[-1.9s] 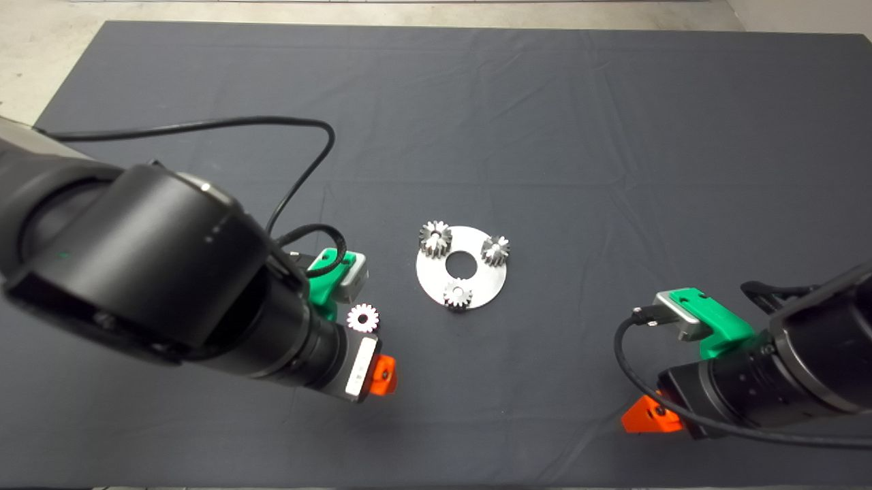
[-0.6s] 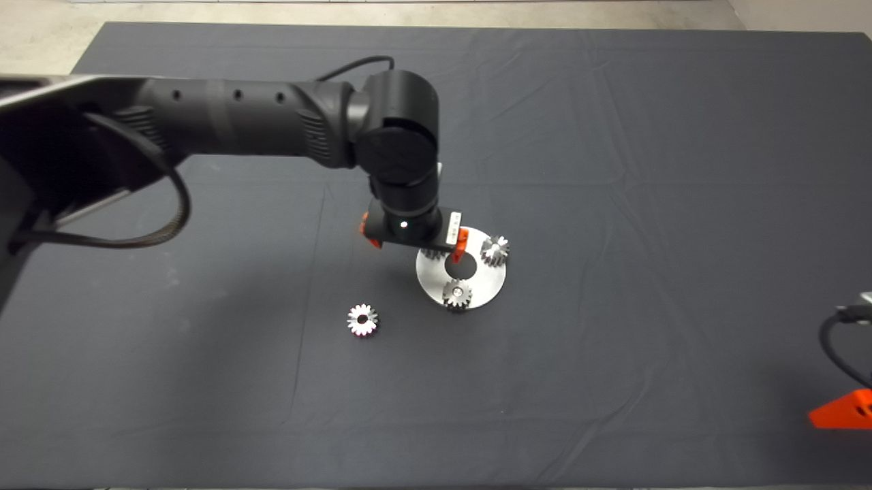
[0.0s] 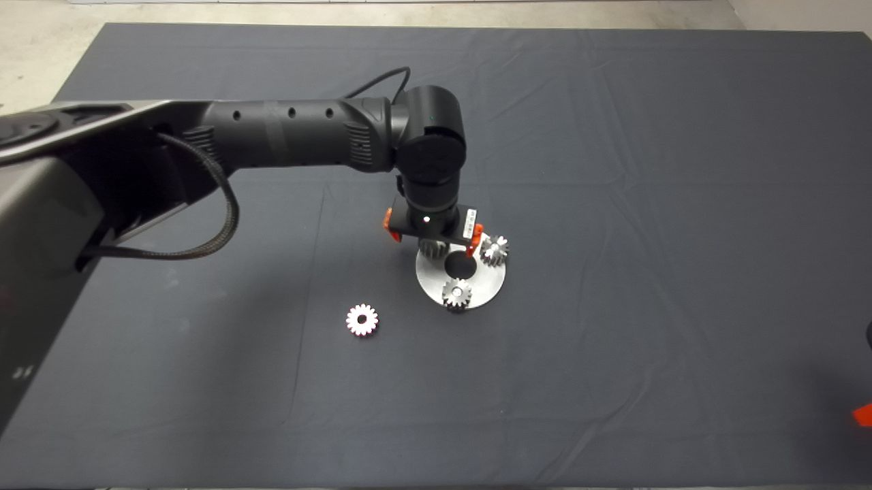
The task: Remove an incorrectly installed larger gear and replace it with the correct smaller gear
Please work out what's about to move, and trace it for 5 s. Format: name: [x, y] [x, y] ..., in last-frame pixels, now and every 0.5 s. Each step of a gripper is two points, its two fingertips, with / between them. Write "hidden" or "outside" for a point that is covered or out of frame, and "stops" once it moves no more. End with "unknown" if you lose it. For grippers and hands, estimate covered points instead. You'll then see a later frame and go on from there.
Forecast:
robot's left gripper: [407, 243]/[466, 252] [409, 249]/[463, 257] [411, 246]/[457, 252] [416, 246]/[456, 252] [422, 248]/[453, 253] [424, 248]/[450, 253] [425, 248]/[449, 253] [425, 248]/[449, 253] [422, 246]/[450, 251] [424, 240]/[452, 245] [425, 232]/[453, 237]
robot's right gripper: [868, 420]/outside [871, 419]/outside [871, 425]/outside [869, 440]/outside [868, 443]/outside [866, 443]/outside [865, 444]/outside [864, 444]/outside [861, 443]/outside stops

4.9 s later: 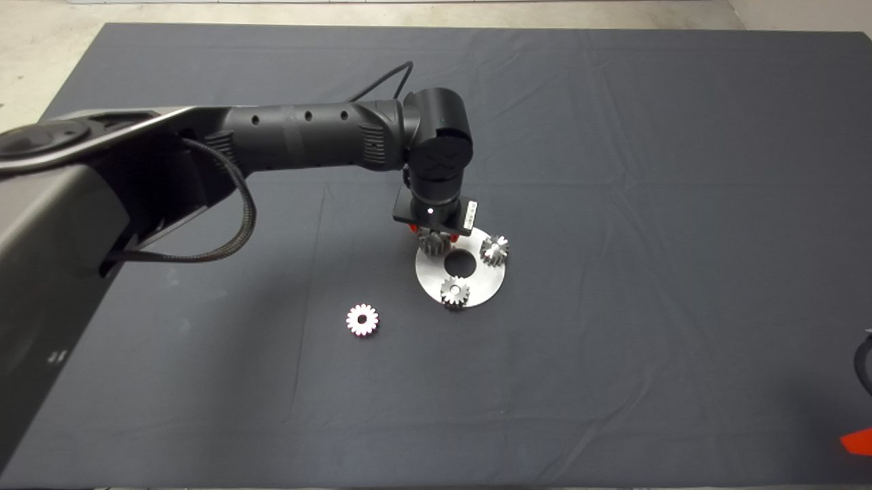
larger steel gear: [435, 237] [435, 237] [435, 237] [434, 232] [430, 216] [431, 213] [374, 220] [342, 229] [340, 240] [340, 246] [342, 248]
robot's left gripper: [425, 232]/[453, 237] [426, 233]/[452, 237] [427, 233]/[450, 237] [428, 229]/[449, 233] [423, 208]/[443, 212] [427, 205]/[449, 211] [338, 203]/[359, 205] [326, 243]/[347, 245] [330, 243]/[352, 245] [333, 244]/[358, 246] [333, 240]/[367, 244]

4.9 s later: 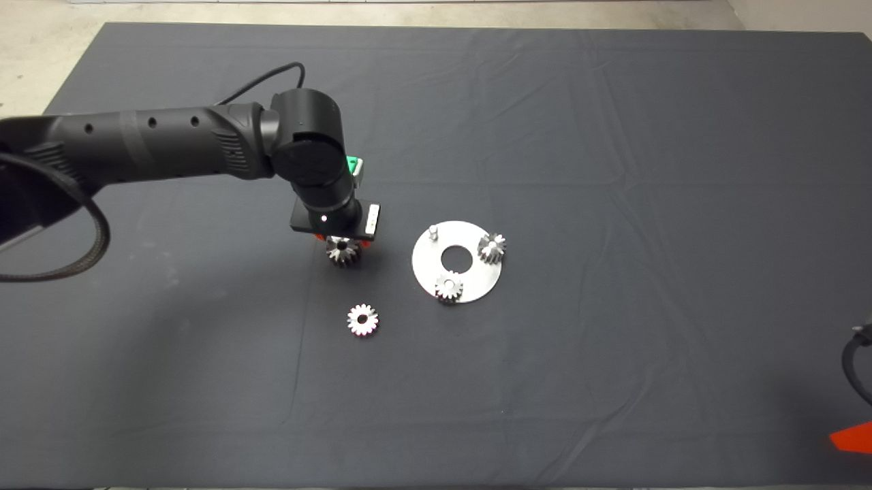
robot's left gripper: [332, 240]/[364, 242] [338, 243]/[376, 247] [333, 269]/[378, 274] [328, 290]/[375, 293] [337, 319]/[382, 321] [339, 326]/[383, 328] [341, 323]/[384, 324] [349, 325]/[390, 326] [350, 323]/[388, 324] [351, 322]/[383, 323] [353, 319]/[380, 321]

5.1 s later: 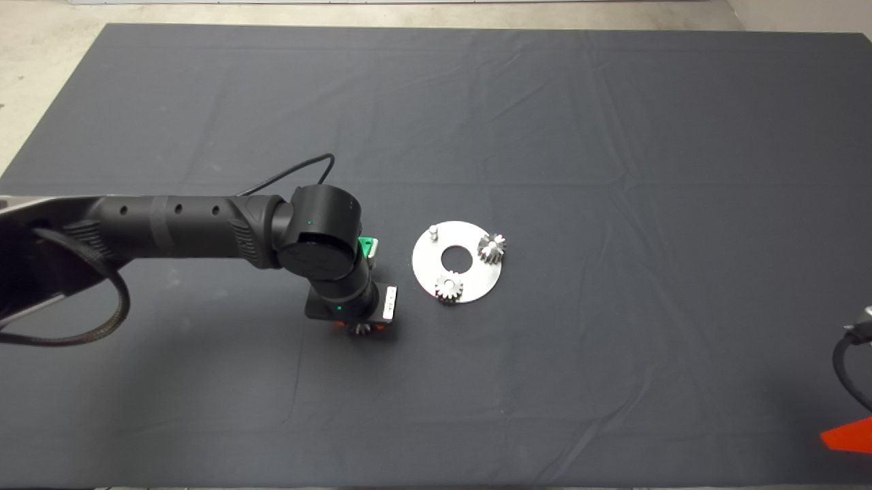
small steel gear: [362, 321] [360, 319] [363, 287] [366, 287] [361, 279] [362, 261] [417, 250] [431, 227] [429, 216] [424, 217] [437, 234]
robot's left gripper: [353, 319]/[380, 320] [357, 319]/[378, 321] [361, 296]/[380, 297] [362, 287]/[381, 289] [357, 279]/[375, 285] [356, 261]/[372, 268] [410, 250]/[426, 255] [424, 226]/[439, 231] [424, 215]/[439, 221] [422, 211]/[437, 217] [431, 231]/[445, 237]
robot's right gripper: [836, 441]/outside [834, 440]/outside [834, 440]/outside [833, 440]/outside [816, 419]/outside [807, 400]/outside [804, 381]/outside [781, 358]/[858, 356] [769, 349]/[845, 347] [763, 342]/[839, 340] [761, 340]/[835, 338]

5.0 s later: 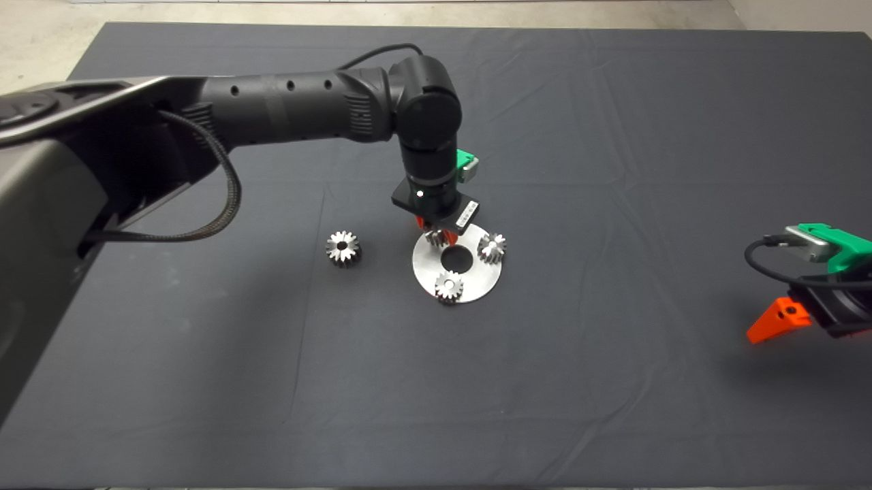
small steel gear: [437, 234] [431, 228] [422, 220] [418, 216] [421, 220] [425, 224] stops
robot's left gripper: [431, 231]/[445, 237] [432, 228]/[447, 234] [415, 215]/[429, 221] [415, 214]/[427, 220] [419, 218]/[431, 224] [422, 224]/[434, 230] stops

